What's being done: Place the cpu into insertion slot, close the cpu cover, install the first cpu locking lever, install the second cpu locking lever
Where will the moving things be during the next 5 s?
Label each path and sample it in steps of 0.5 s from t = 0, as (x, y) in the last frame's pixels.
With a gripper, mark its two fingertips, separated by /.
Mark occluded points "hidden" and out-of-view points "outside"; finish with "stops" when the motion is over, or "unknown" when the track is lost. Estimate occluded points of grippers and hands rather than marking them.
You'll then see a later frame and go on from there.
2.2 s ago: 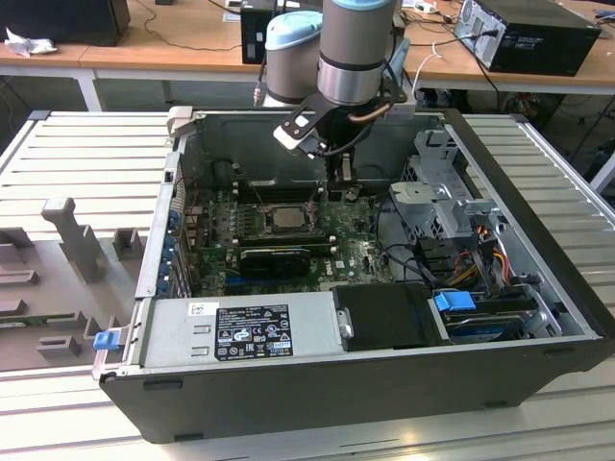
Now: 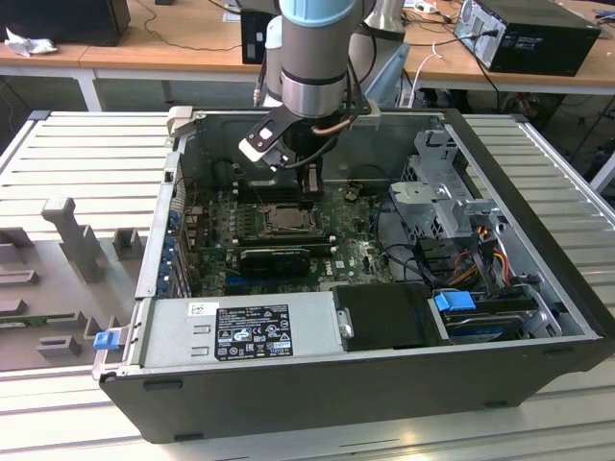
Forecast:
gripper: (307, 211)/(307, 210) (300, 211)/(300, 211) (294, 211)/(294, 211) (289, 212)/(289, 211) (288, 210)/(288, 209) (289, 204)/(289, 204) (289, 195)/(289, 195) stops

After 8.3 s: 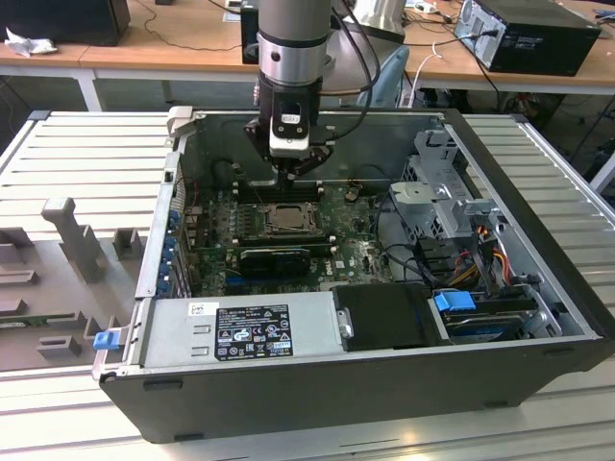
gripper: (285, 191)/(285, 191) (285, 191)/(284, 191) (284, 191)/(284, 191) (284, 192)/(283, 191) (283, 192)/(283, 192) (283, 192)/(283, 192) (283, 192)/(282, 192) (282, 192)/(282, 192) (279, 192)/(278, 192) (262, 193)/(262, 193) (247, 192)/(246, 192)

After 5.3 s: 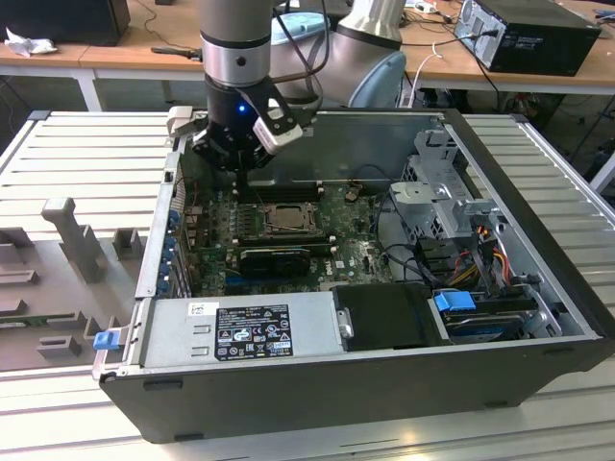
metal CPU locking lever: (256, 193) (256, 193) (256, 193) (256, 192) (263, 191) (273, 193) (278, 193) (279, 194) stops
gripper: (242, 191)/(241, 191) (240, 188)/(239, 188) (240, 186)/(239, 186) (241, 184)/(240, 184) (253, 184)/(253, 184) (268, 184)/(268, 184) (279, 182)/(279, 182) (281, 186)/(280, 186) (288, 188)/(288, 188) (290, 191)/(290, 191) (292, 193)/(291, 193)

